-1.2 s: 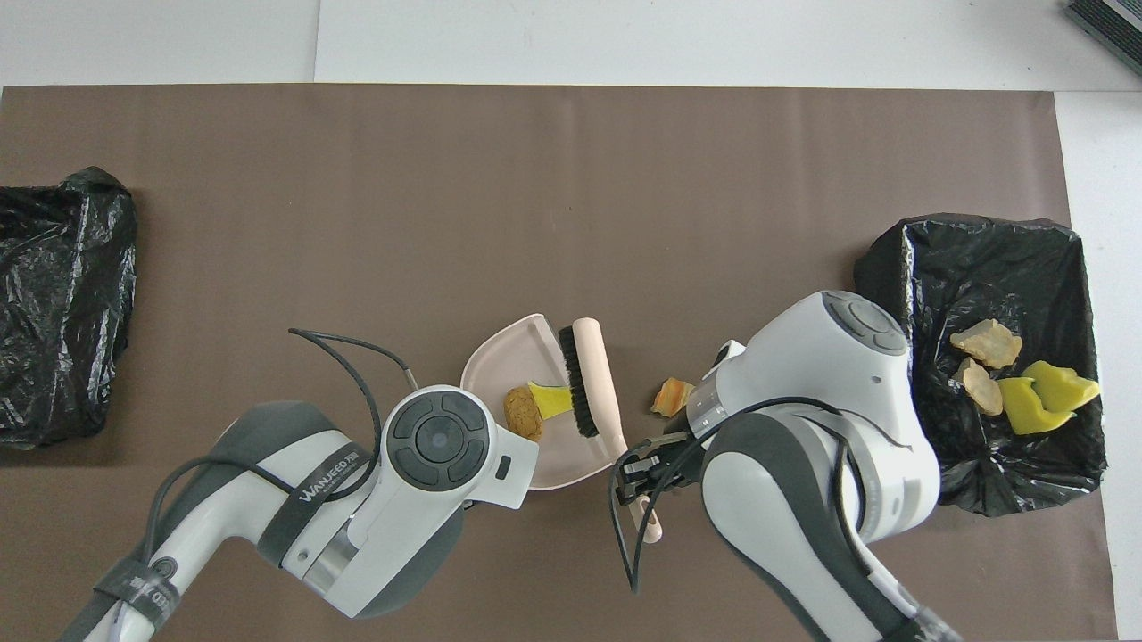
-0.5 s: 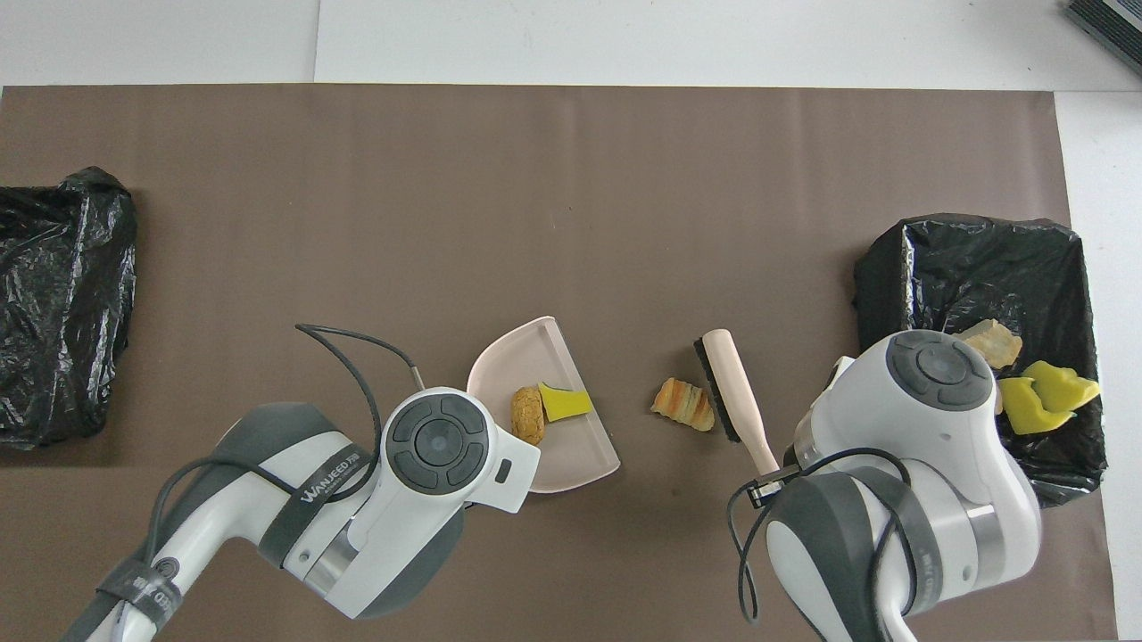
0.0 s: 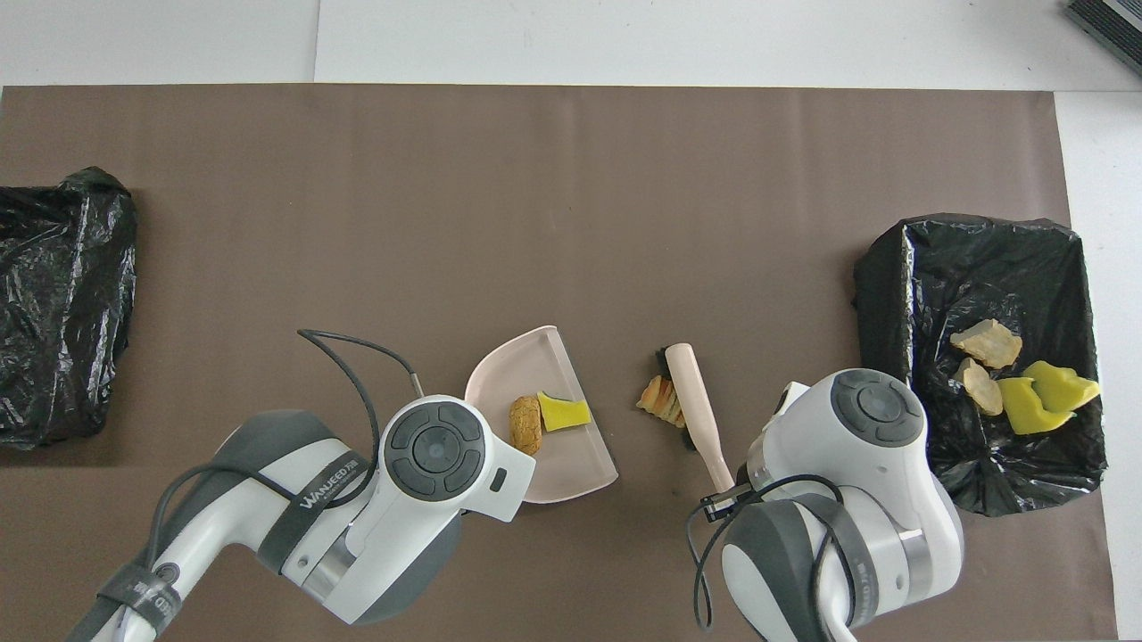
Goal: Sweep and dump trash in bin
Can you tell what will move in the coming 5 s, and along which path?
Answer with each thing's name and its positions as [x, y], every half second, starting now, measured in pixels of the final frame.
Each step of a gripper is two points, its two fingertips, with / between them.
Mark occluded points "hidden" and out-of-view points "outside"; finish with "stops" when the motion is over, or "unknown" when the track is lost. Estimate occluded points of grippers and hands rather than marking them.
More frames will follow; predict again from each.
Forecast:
beige dustpan: [525, 423] [522, 422] [467, 403] [391, 386] [178, 340] [39, 304] hidden hidden [2, 228] [40, 255] [247, 259]
beige hand brush with black bristles: [705, 440] [582, 453] [624, 455] [657, 459] [596, 488] [559, 500] stops
yellow food scrap: [564, 412] [506, 385] [455, 365] [385, 343] [170, 299] hidden hidden [4, 262] [4, 262] hidden hidden
brown fried nugget: [525, 424] [508, 430] [452, 408] [378, 388] [168, 346] hidden hidden [12, 312] [12, 312] hidden hidden
striped bread piece: [666, 401] [544, 405] [497, 388] [432, 372] [228, 325] [58, 289] [8, 285] [34, 286] [46, 284] hidden hidden
robot's left gripper: [447, 465]/[439, 443] [445, 465]/[437, 442] [424, 443]/[420, 420] [301, 411]/[298, 386] [69, 396]/[62, 371] outside outside outside outside outside [150, 293]/[139, 271]
robot's right gripper: [739, 507]/[722, 513] [612, 530]/[596, 535] [657, 527]/[638, 532] [682, 541]/[661, 543] [620, 566]/[599, 568] [561, 572]/[541, 573] [561, 569]/[542, 570] [570, 577]/[550, 578] [570, 564]/[533, 565] [606, 471]/[534, 466] [722, 378]/[646, 372]

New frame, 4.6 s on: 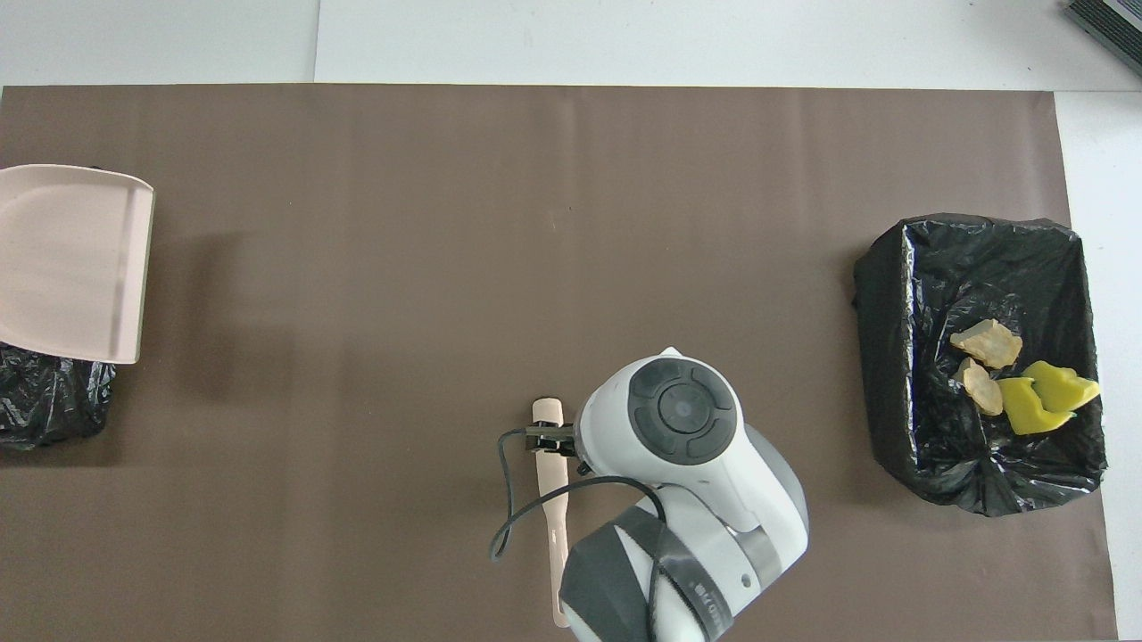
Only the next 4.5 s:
beige dustpan: [50, 262] [297, 259] [429, 254] [521, 246] [541, 237] stops
robot's left gripper: outside [200, 300]/[187, 280] [381, 325]/[359, 314] [509, 309]/[485, 306] [552, 290]/[529, 291] [562, 287]/[511, 288] [399, 319]/[314, 322] [214, 395]/[106, 385] [124, 341]/[6, 330] [96, 330]/outside
robot's right gripper: [629, 446]/[556, 440] [733, 369]/[656, 361] [907, 300]/[820, 290] outside/[1057, 309] outside/[1063, 326] outside/[1058, 325] outside/[1049, 324] stops

